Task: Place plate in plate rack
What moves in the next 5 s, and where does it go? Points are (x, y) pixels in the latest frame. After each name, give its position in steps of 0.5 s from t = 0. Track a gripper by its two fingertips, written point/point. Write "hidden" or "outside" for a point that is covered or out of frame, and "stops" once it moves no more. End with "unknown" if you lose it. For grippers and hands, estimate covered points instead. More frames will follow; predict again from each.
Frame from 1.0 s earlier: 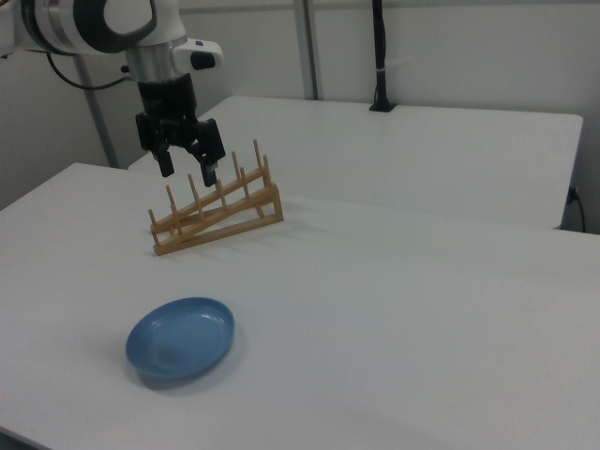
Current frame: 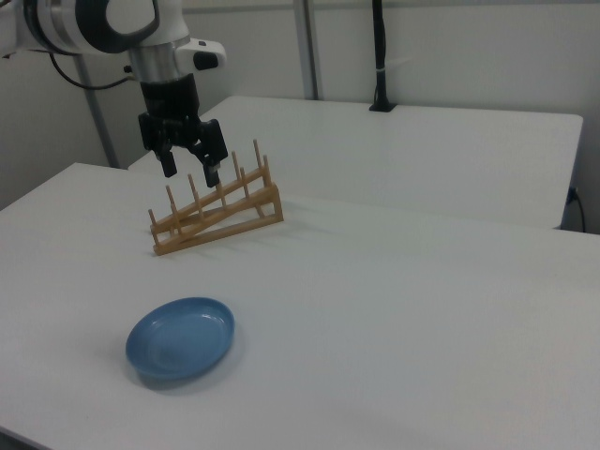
blue plate: (180, 338) (180, 338) (180, 338) (180, 338) (180, 338) (185, 321) (198, 278) (210, 235) (219, 185) (227, 135) (229, 128)
gripper: (213, 185)/(174, 176) (213, 188)/(173, 179) (243, 238)/(197, 237) (263, 307)/(224, 311) (245, 328)/(231, 329) (243, 331)/(232, 332) (247, 309)/(243, 309) (252, 216)/(250, 217) (246, 135)/(244, 135) (241, 118)/(240, 118) (242, 116)/(240, 116)

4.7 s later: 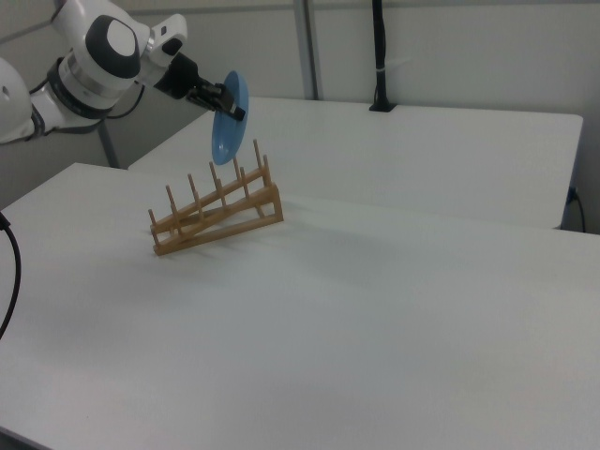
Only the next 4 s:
blue plate: (230, 118) (229, 133) (228, 148) (228, 160) stops
gripper: (243, 116)/(242, 116) (242, 122)/(241, 122) (238, 142)/(237, 143) (242, 145)/(232, 148) (235, 129)/(216, 131) (226, 135)/(205, 129) (230, 185)/(198, 177) (210, 198)/(169, 189) (211, 200)/(169, 190)

